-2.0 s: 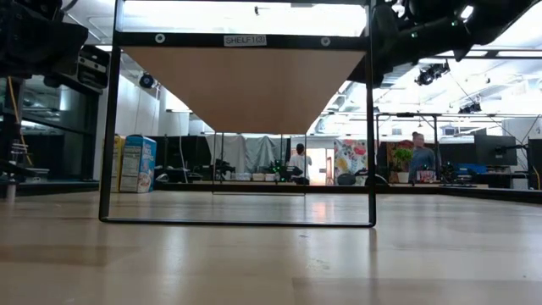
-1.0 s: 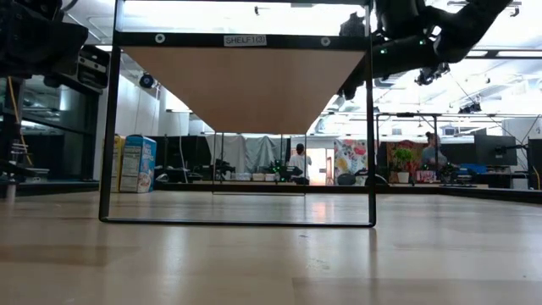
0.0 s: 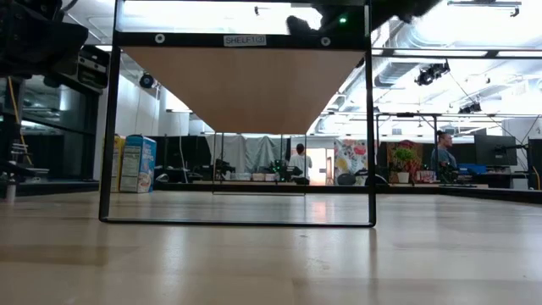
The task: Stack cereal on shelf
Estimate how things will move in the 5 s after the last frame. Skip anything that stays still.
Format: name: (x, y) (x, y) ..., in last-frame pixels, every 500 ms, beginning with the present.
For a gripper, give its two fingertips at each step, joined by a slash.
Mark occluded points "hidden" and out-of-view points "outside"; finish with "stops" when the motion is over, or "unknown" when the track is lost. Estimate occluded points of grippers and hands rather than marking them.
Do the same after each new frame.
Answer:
robot's left gripper: (83, 14)/(82, 14) (83, 14)/(82, 14) (83, 14)/(82, 14) (83, 14)/(82, 14) (83, 14)/(82, 14) (83, 14)/(82, 14) (83, 14)/(82, 14) (83, 14)/(82, 14) (83, 14)/(82, 14) (83, 14)/(82, 14) outside
robot's right gripper: (291, 68)/(302, 71) (287, 84)/(301, 86) (286, 87)/(299, 89) (284, 88)/(298, 90) (284, 92)/(302, 95) (279, 87)/(301, 91) (276, 82)/(298, 87) (281, 85)/(302, 89) (356, 93)/(371, 91) (380, 76)/(388, 86) (364, 14)/(362, 32)

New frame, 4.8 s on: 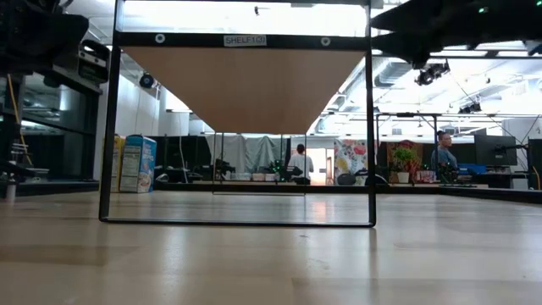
robot's left gripper: (84, 4)/(83, 4) outside outside outside outside outside outside outside outside outside outside
robot's right gripper: (369, 22)/(367, 40) (363, 12)/(360, 30) (362, 16)/(359, 35) (361, 22)/(359, 40) (361, 30)/(359, 48) (361, 34)/(359, 53) (361, 40)/(358, 58) stops

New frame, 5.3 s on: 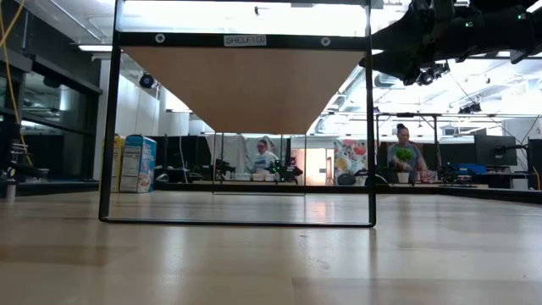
robot's left gripper: outside outside (226, 42)/(232, 35) (236, 79)/(240, 75) (240, 79)/(245, 75) (239, 74)/(246, 69) (232, 34)/(238, 24) (211, 47)/(212, 47) (230, 80)/(230, 80) (228, 87)/(228, 87) (233, 78)/(233, 78)
robot's right gripper: (361, 44)/(359, 62) (361, 46)/(359, 65) (362, 53)/(360, 72) (362, 53)/(360, 72) (362, 55)/(361, 74) (362, 55)/(361, 74) (363, 59)/(362, 78) stops

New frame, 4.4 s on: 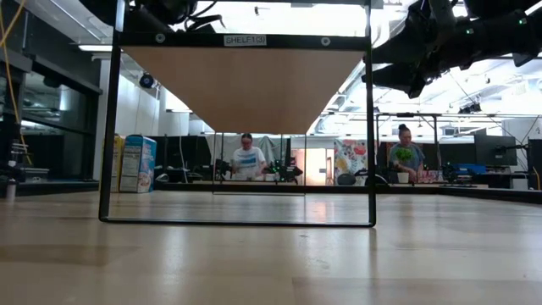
robot's left gripper: (228, 87)/(228, 87) (234, 80)/(234, 80) (237, 62)/(237, 62) (244, 61)/(244, 61) (242, 73)/(242, 73) (243, 66)/(243, 66) (233, 79)/(233, 79) (236, 82)/(236, 82) (209, 47)/(209, 47) (196, 29)/(196, 29) (196, 28)/(196, 28)
robot's right gripper: (363, 59)/(362, 78) (363, 59)/(362, 78) (364, 61)/(362, 80) (363, 61)/(362, 80) (363, 63)/(362, 80) (363, 66)/(363, 83) (364, 67)/(363, 84) (364, 67)/(363, 84) (364, 66)/(363, 83) (367, 35)/(371, 61) outside

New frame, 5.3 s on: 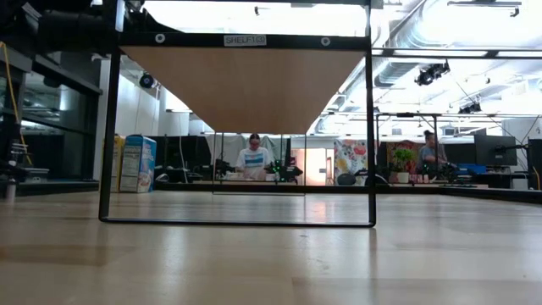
yellow cereal box: hidden hidden hidden hidden hidden hidden (305, 34) (301, 44) (295, 57) (290, 56) (289, 55)
robot's right gripper: outside outside outside outside outside outside (301, 34)/(305, 38) (298, 43)/(303, 48) (287, 45)/(302, 54) (284, 36)/(300, 50) (300, 41)/(314, 52)

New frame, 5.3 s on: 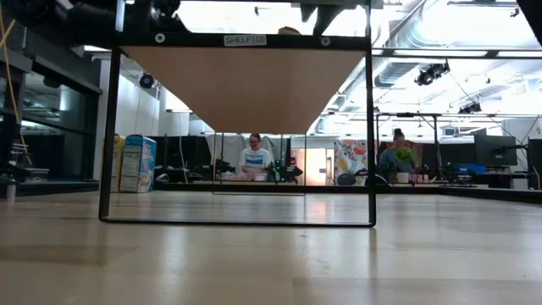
robot's left gripper: (224, 41)/(224, 41) (242, 40)/(242, 40) (253, 52)/(253, 52) (264, 68)/(264, 68) (265, 68)/(265, 68) (264, 74)/(264, 74) (266, 71)/(266, 71) (267, 71)/(267, 71) (267, 67)/(267, 67) (217, 43)/(217, 43) (207, 52)/(207, 52)
robot's right gripper: (305, 25)/(316, 39) (362, 41)/(368, 46) (361, 51)/(370, 64) (351, 66)/(352, 67) (317, 80)/(317, 80) (300, 80)/(300, 80) (299, 78)/(299, 78) (296, 72)/(296, 72) (292, 58)/(292, 58) (335, 76)/(335, 76) (320, 60)/(320, 60)

